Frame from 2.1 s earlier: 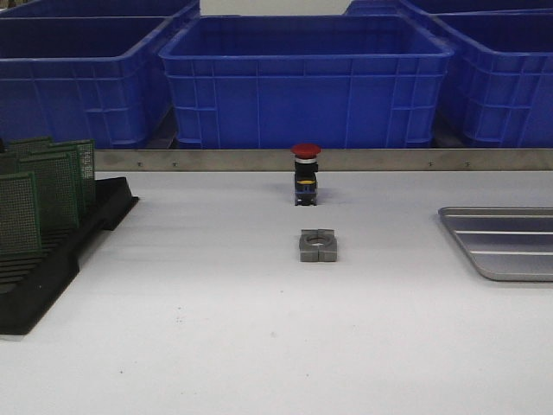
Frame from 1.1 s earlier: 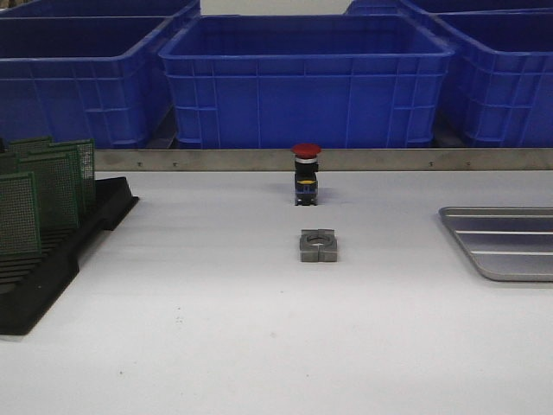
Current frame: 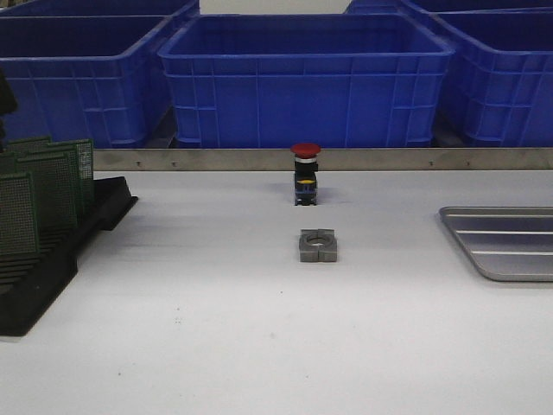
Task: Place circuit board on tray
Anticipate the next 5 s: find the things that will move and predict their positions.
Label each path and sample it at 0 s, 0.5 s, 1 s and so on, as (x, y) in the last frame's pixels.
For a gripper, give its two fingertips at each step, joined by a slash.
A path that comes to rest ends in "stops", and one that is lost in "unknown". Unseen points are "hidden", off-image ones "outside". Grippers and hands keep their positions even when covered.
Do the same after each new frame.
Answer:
green perforated circuit board: (14, 215) (14, 215) (11, 216) (24, 172) (165, 126) (282, 123) (343, 126) stops
robot's left gripper: (25, 120)/(16, 141) (43, 176)/(32, 193) (41, 207)/(38, 211) (46, 171)/(46, 171) (193, 104)/(193, 105) (336, 95)/(336, 96) (360, 98)/(360, 98) stops
robot's right gripper: outside outside outside outside outside outside outside outside outside (391, 114)/(417, 103) (345, 155)/(355, 151)

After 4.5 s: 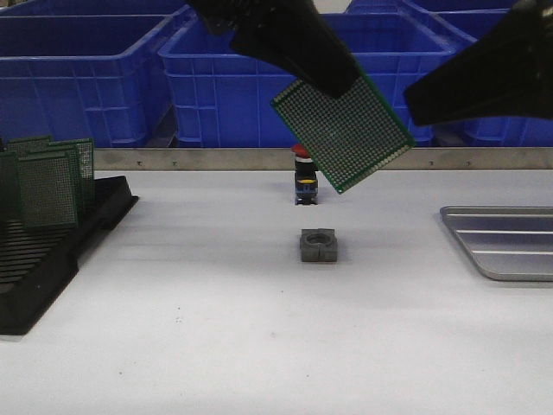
green perforated circuit board: (343, 125) (342, 124) (344, 123) (479, 155) (510, 215) (494, 246) stops
green perforated circuit board: (48, 192) (48, 192) (48, 192) (48, 192) (48, 192) (48, 192) (48, 192) (48, 192) (43, 192) (37, 192) (76, 156)
robot's left gripper: (360, 98)/(360, 98) (361, 97)/(361, 97) (365, 89)/(366, 96) (334, 77)/(336, 86) (332, 77)/(334, 86) (260, 56)/(256, 71) (107, 87)/(97, 107) (66, 148)/(55, 167) (73, 174)/(65, 193) (66, 185)/(65, 187) (102, 143)/(102, 143)
robot's right gripper: (391, 114)/(417, 103) (345, 155)/(355, 151) (344, 154)/(345, 154) (483, 186)/(484, 187) (512, 231)/(516, 234) (534, 211)/outside (539, 169)/outside (534, 166)/outside (533, 166)/outside (529, 164)/outside (481, 142)/(516, 148)

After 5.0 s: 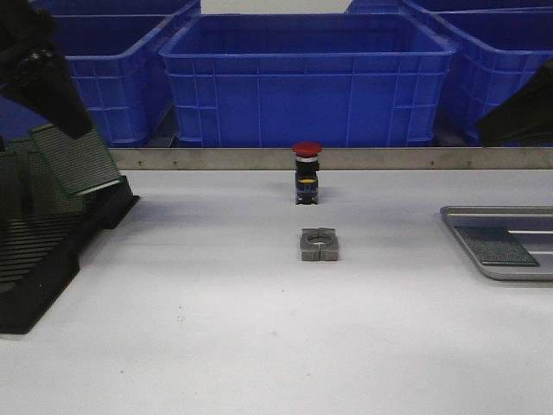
green perforated circuit board: (76, 156) (235, 154) (308, 141) (306, 141) (359, 148) (527, 195) (515, 233) (511, 248) stops
robot's left gripper: (102, 143)/(102, 143) (252, 132)/(252, 133) (326, 114)/(326, 114) (328, 112)/(328, 114) (302, 80)/(305, 90) (274, 72)/(278, 79) (252, 70)/(257, 69) outside outside outside outside
robot's right gripper: (481, 142)/(516, 148) (338, 149)/(359, 126) (285, 153)/(309, 136) (293, 169)/(294, 169) (347, 179)/(348, 179) (517, 229)/(518, 229) (510, 190)/(543, 200) (507, 50)/(507, 50) outside outside outside

